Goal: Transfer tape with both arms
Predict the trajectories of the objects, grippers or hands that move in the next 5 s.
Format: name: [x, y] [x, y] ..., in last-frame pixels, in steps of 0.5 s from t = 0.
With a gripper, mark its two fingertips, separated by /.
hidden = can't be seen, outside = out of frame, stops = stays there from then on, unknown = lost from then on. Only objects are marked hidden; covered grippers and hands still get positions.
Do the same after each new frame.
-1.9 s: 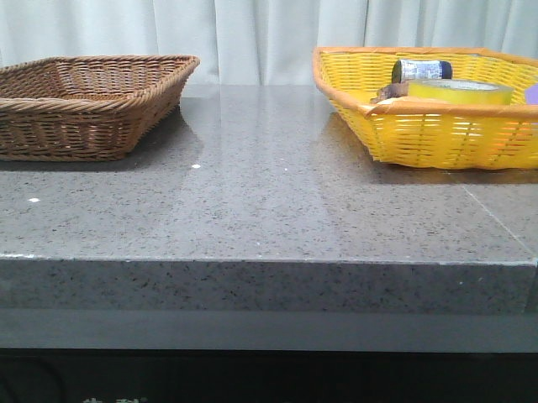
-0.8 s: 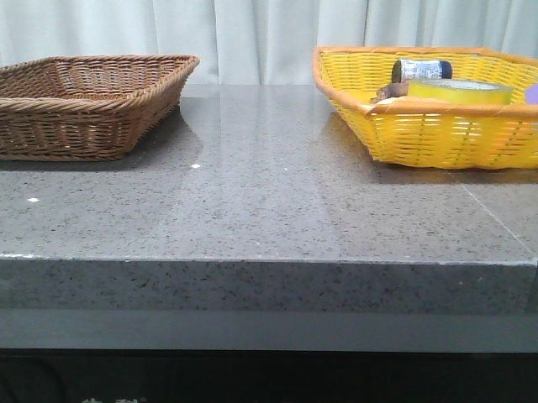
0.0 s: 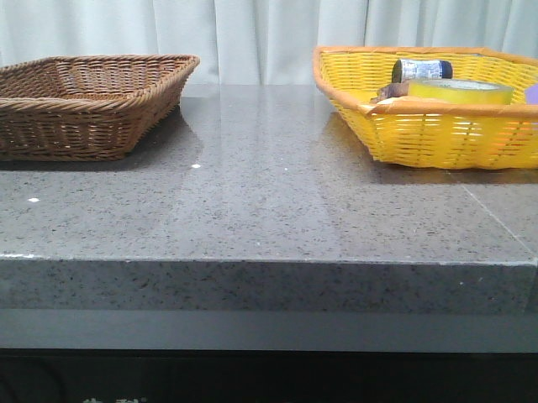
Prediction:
yellow tape roll: [461, 106] [461, 106] [461, 106] [461, 106] [460, 90] [459, 69] [459, 58] hidden [215, 160] [212, 176] [211, 176]
robot's right gripper: outside outside outside [408, 36]/[449, 45] [392, 96]/[429, 102] [402, 96]/[421, 100] outside outside [156, 156]/[182, 153] [142, 84]/[197, 86] outside

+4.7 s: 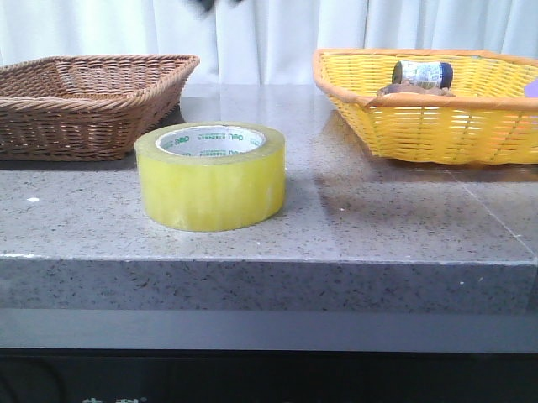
yellow tape roll: [211, 176] [211, 176] [211, 176] [211, 176] [211, 176] [211, 176] [216, 167] [222, 154] [209, 72] [120, 25] [64, 45]
robot's left gripper: outside outside outside outside outside/[5, 79] [106, 145]/[174, 135] [151, 159]/[197, 153] [168, 148]/[185, 145] [167, 28]/[184, 23] outside [9, 52]/[24, 50]

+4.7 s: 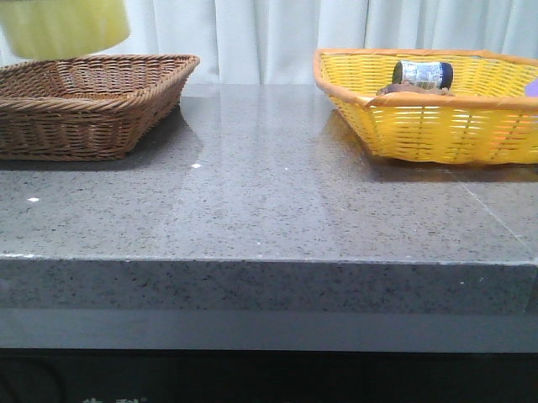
yellow tape roll: [63, 23] [65, 60] [68, 97] [68, 105] stops
robot's left gripper: [12, 4]/[27, 1] [22, 82]/[36, 81] [23, 89]/[40, 88] [4, 56]/[45, 51] outside outside stops

